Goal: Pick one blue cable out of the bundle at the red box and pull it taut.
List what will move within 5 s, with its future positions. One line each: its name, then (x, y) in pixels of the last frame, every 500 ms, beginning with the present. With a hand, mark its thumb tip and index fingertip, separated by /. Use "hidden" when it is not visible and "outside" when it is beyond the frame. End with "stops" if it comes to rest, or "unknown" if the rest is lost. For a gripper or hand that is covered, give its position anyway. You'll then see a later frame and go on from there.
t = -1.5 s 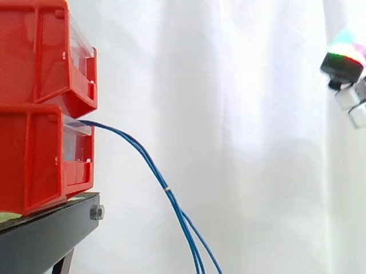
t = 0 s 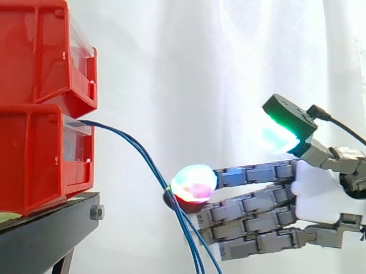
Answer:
blue cable: (161, 180) (165, 179) (170, 177) (184, 173) (190, 170) (194, 166) (207, 158) (220, 151) (222, 145) (224, 139) (219, 137)
blue cable: (159, 179) (163, 178) (167, 177) (181, 173) (187, 170) (191, 166) (202, 157) (213, 148) (215, 143) (217, 137) (213, 133)
blue cable: (164, 182) (169, 181) (173, 181) (190, 177) (197, 175) (201, 172) (215, 163) (231, 155) (233, 149) (235, 142) (227, 141)
five-fingered robot hand: (269, 144)/(186, 174) (255, 153)/(177, 184) (242, 163)/(169, 194) (231, 177)/(186, 190) (222, 183)/(192, 185) (219, 181)/(191, 176) (227, 164)/(198, 162) (228, 140)/(205, 152) (226, 133)/(206, 145) (225, 127)/(206, 138) (222, 132)/(210, 138)

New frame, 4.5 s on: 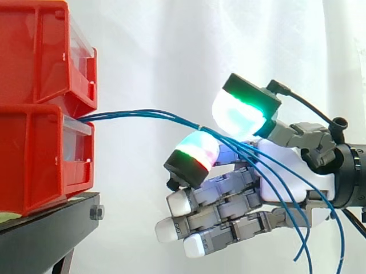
blue cable: (224, 139) (219, 137) (223, 133) (226, 129) (223, 130) (224, 129) (223, 127) (218, 129) (223, 130) (226, 127) (223, 128)
blue cable: (217, 137) (213, 133) (216, 131) (218, 129) (216, 127) (217, 127) (217, 127) (212, 125) (214, 126) (215, 124) (213, 123)
blue cable: (235, 142) (227, 141) (232, 137) (235, 134) (231, 134) (231, 133) (232, 131) (225, 133) (229, 133) (235, 130) (231, 130)
five-fingered robot hand: (225, 127)/(206, 138) (222, 132)/(210, 138) (222, 126)/(209, 133) (221, 121)/(208, 128) (221, 124)/(210, 128) (223, 123)/(208, 128) (220, 119)/(207, 127) (224, 129)/(208, 129) (226, 126)/(207, 128) (217, 112)/(206, 124) (216, 120)/(208, 124)

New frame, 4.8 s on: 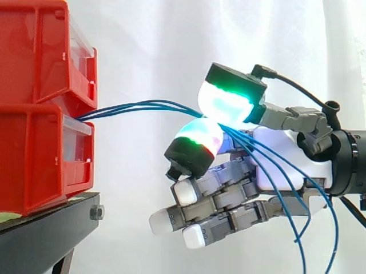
blue cable: (224, 127) (222, 129) (221, 131) (224, 131) (233, 128) (233, 134) (232, 133) (231, 133) (226, 130) (226, 128) (231, 126)
blue cable: (214, 123) (212, 123) (210, 122) (211, 123) (229, 128) (225, 131) (223, 130) (222, 128) (215, 124) (217, 123) (220, 122)
blue cable: (233, 130) (228, 130) (223, 130) (233, 131) (240, 130) (232, 132) (233, 132) (234, 131) (232, 130) (238, 131) (241, 127)
five-fingered robot hand: (214, 118)/(208, 124) (220, 124)/(207, 124) (226, 129)/(206, 124) (233, 132)/(201, 124) (214, 114)/(207, 125) (218, 122)/(208, 126) (218, 121)/(209, 126) (219, 120)/(211, 126) (221, 122)/(211, 126) (229, 123)/(206, 123) (217, 113)/(209, 122)

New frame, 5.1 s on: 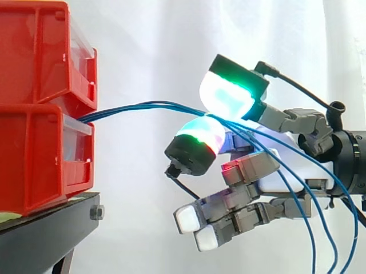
blue cable: (232, 125) (224, 128) (220, 126) (226, 124) (226, 126) (226, 129) (226, 132) (224, 130) (222, 128) (221, 125) (222, 122)
blue cable: (220, 122) (212, 120) (208, 118) (221, 121) (217, 122) (220, 127) (223, 132) (220, 129) (216, 125) (216, 122) (217, 119)
blue cable: (241, 126) (231, 129) (230, 129) (244, 127) (244, 130) (244, 133) (243, 136) (242, 135) (241, 133) (240, 131) (241, 128)
five-fingered robot hand: (214, 110)/(210, 122) (219, 120)/(211, 124) (233, 139)/(209, 124) (218, 112)/(217, 123) (228, 126)/(218, 125) (222, 124)/(218, 129) (216, 123)/(218, 133) (218, 123)/(216, 131) (221, 123)/(215, 129) (221, 121)/(214, 126) (219, 116)/(214, 122)

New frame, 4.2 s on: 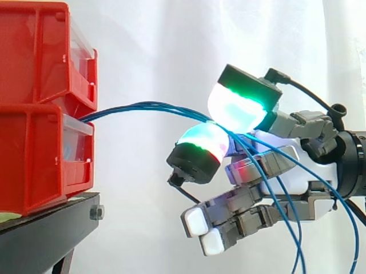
blue cable: (221, 127) (222, 124) (222, 121) (222, 119) (217, 116) (224, 120) (231, 122) (232, 122) (234, 123) (233, 124) (224, 120)
blue cable: (215, 123) (216, 120) (217, 118) (218, 115) (204, 108) (209, 112) (214, 114) (213, 113) stops
blue cable: (240, 132) (241, 130) (241, 127) (241, 124) (234, 121) (241, 123) (237, 125) (241, 126) (245, 127) (243, 126) (240, 124)
five-fingered robot hand: (222, 123)/(214, 128) (220, 119)/(214, 124) (218, 115)/(214, 121) (216, 110)/(214, 118) (224, 111)/(207, 114) (223, 107)/(207, 115) (214, 110)/(210, 116) (216, 111)/(209, 117) (217, 111)/(209, 116) (217, 110)/(209, 115) (216, 110)/(206, 114)

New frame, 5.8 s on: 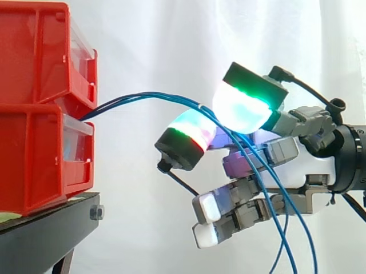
blue cable: (212, 115) (214, 118) (214, 118) (213, 118) (216, 119) (214, 130) (206, 135) (204, 142) (201, 145) stops
blue cable: (206, 113) (170, 152) (160, 173) (153, 177) (148, 179) (146, 180) (152, 177) (153, 177) stops
blue cable: (217, 119) (235, 124) (229, 126) (229, 126) (230, 128) (240, 143) (229, 148) (221, 154) (205, 148) (194, 145) (205, 150)
five-fingered robot hand: (227, 123)/(203, 114) (216, 103)/(203, 116) (213, 106)/(205, 116) (223, 122)/(205, 116) (214, 105)/(207, 118) (214, 127)/(212, 134) (221, 152)/(204, 140) (209, 127)/(199, 149) (217, 151)/(197, 151) (220, 165)/(197, 152) (207, 135)/(200, 151)

